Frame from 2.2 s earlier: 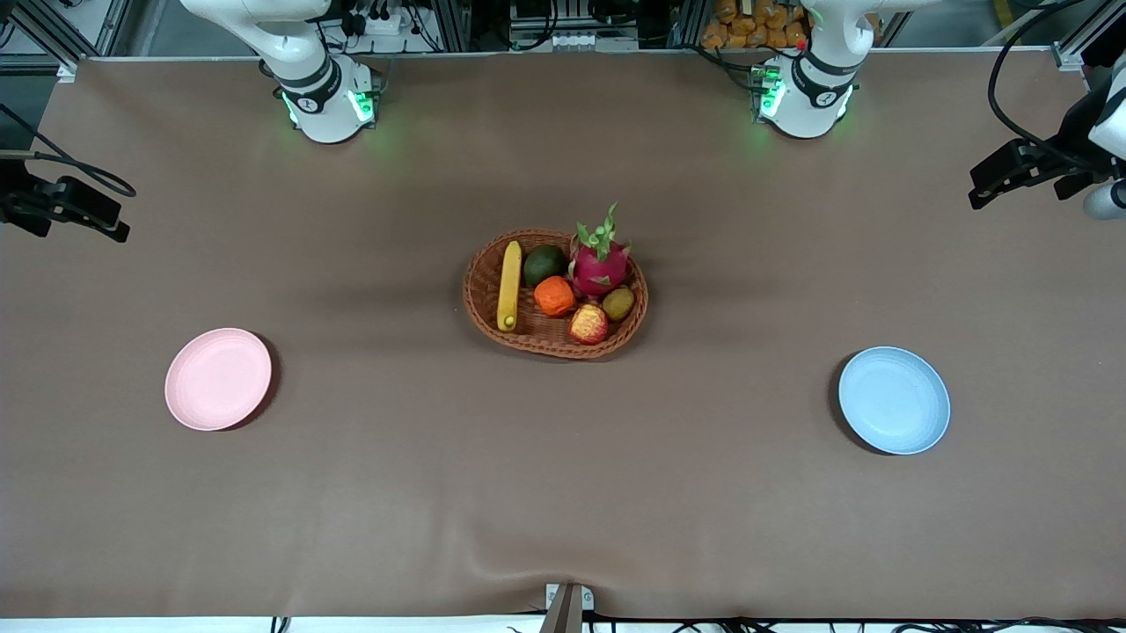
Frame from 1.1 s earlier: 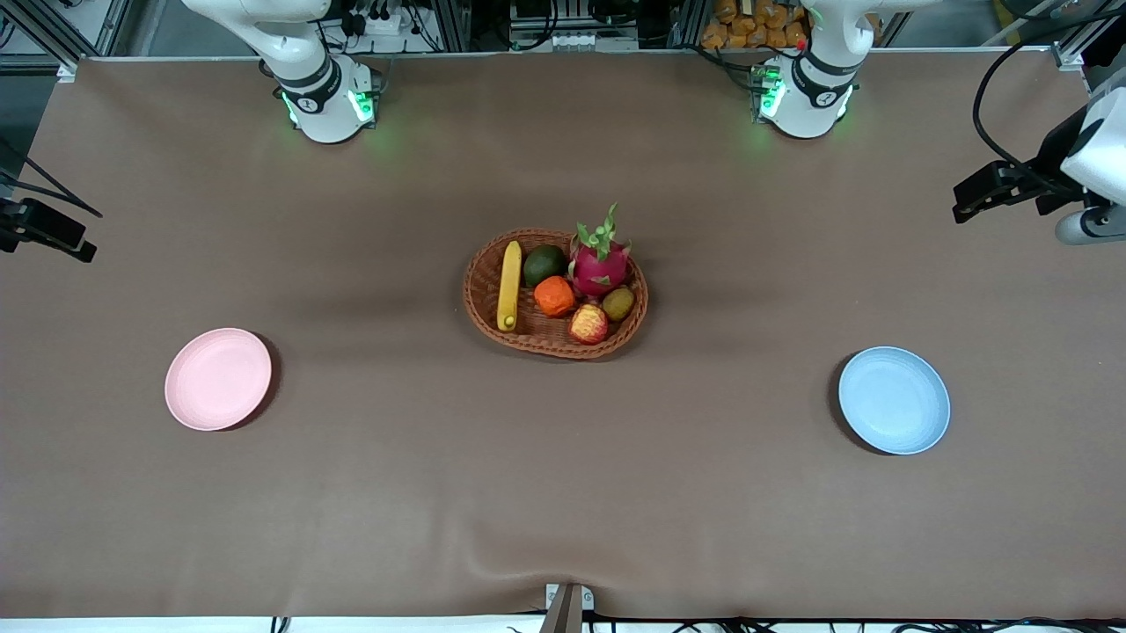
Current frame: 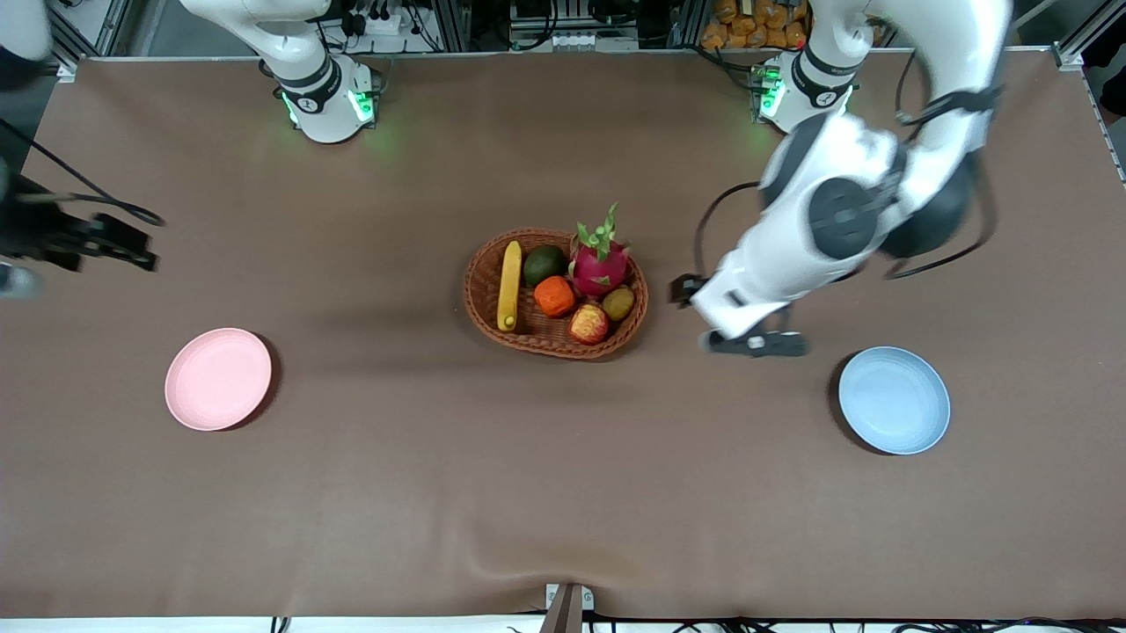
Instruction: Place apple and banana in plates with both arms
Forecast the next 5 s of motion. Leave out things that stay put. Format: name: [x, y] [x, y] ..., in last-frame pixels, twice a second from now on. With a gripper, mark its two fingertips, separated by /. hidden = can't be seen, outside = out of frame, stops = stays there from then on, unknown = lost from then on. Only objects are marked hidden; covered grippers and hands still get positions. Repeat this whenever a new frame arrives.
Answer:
red apple: [589, 324] [589, 324] hidden hidden hidden hidden [707, 333] [854, 357] [910, 378] [904, 390] [926, 402]
robot's left gripper: [680, 303]/[738, 306] [590, 322]/[642, 327] [566, 326]/[613, 326] [568, 325]/[611, 325] [568, 322]/[604, 321] [577, 325]/[611, 323] [694, 327]/[735, 320] [846, 357]/[884, 353] [905, 377]/[938, 377] [894, 390]/[930, 391] [929, 384]/[977, 386]
robot's right gripper: [91, 267]/[160, 266] [265, 314]/[320, 304] [343, 317]/[394, 301] [368, 308]/[418, 289] [377, 311]/[427, 292] [421, 326]/[469, 305] [429, 331]/[475, 310] [452, 338]/[496, 315] [478, 333]/[521, 312] [488, 332]/[524, 316] [494, 329]/[516, 319]

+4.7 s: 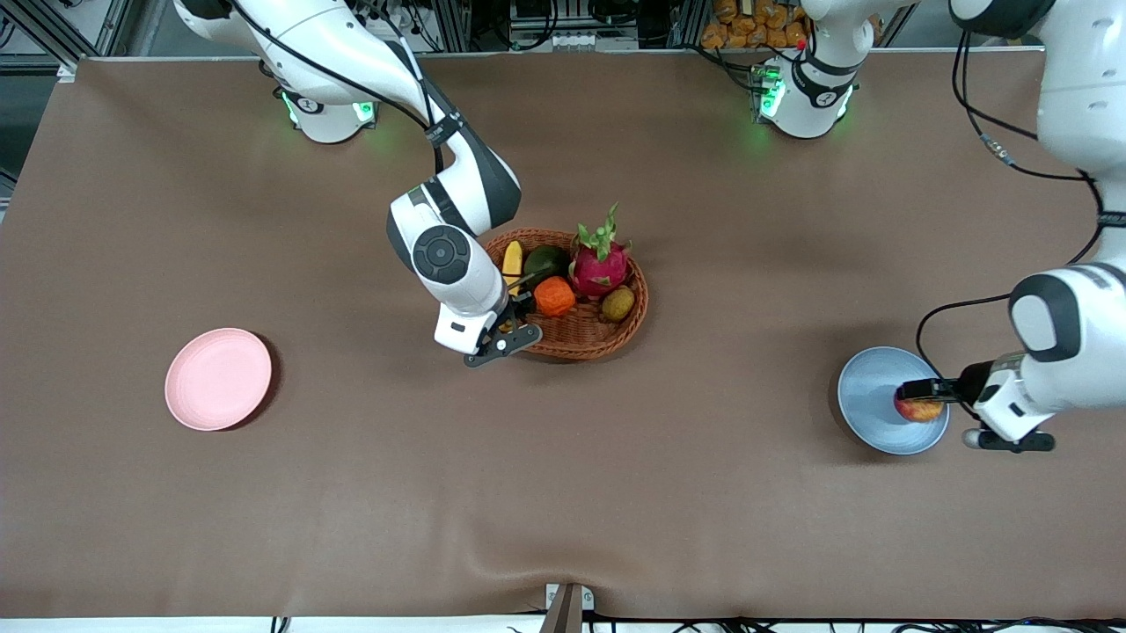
yellow banana: [510, 287] [510, 287] [510, 287] [511, 286] [512, 284] [497, 280] [423, 290] [350, 300] [247, 319] [172, 343] hidden
robot's left gripper: [903, 395]/[947, 397] [944, 365]/[998, 364] [928, 324]/[992, 314] [957, 308]/[1025, 297] [955, 274]/[1028, 264] [954, 217]/[1032, 210] [974, 208]/[1053, 205] [970, 202]/[1049, 199] [980, 194]/[1060, 191] [982, 193]/[1063, 190] [977, 201]/[1058, 198]
robot's right gripper: [490, 332]/[521, 318] [493, 326]/[515, 316] [495, 324]/[517, 315] [503, 322]/[515, 317] [505, 321]/[513, 317] [503, 315]/[512, 311] [452, 326]/[462, 323] [355, 337]/[366, 336] [214, 356]/[226, 354] [153, 387]/[165, 385] [181, 404]/[192, 401]

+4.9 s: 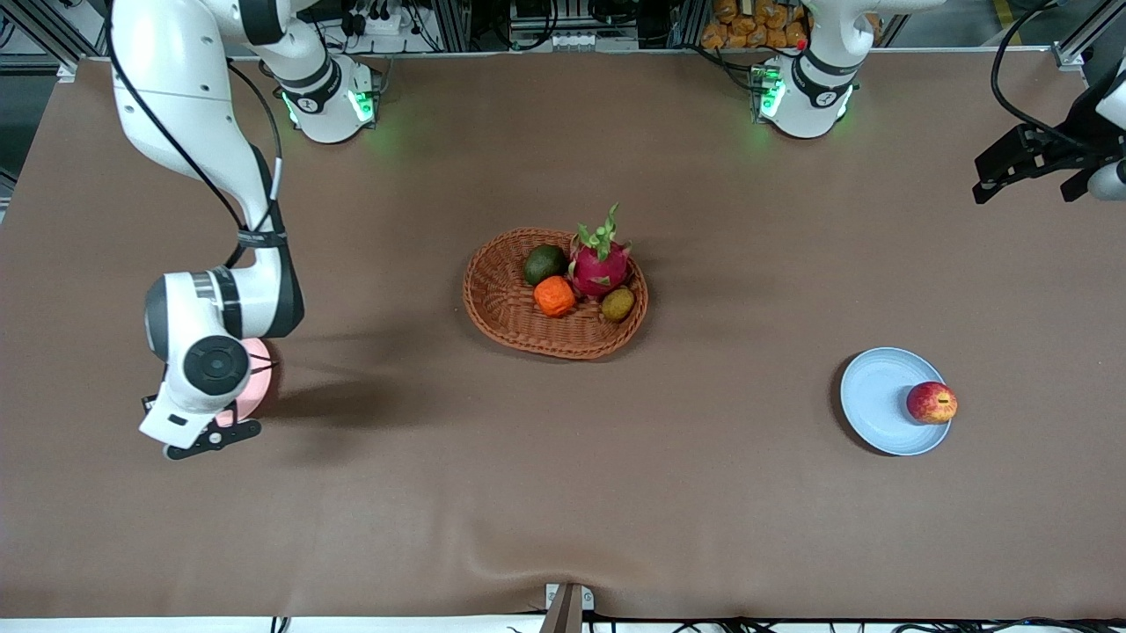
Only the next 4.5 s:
robot's right gripper: [179, 402]/[190, 400] [184, 406]/[195, 404] [186, 416]/[220, 410] [156, 424]/[220, 417] [119, 367]/[190, 367] [58, 310]/[134, 312] [39, 253]/[114, 256] [31, 210]/[103, 221] [47, 213]/[116, 222] [46, 215]/[115, 224]

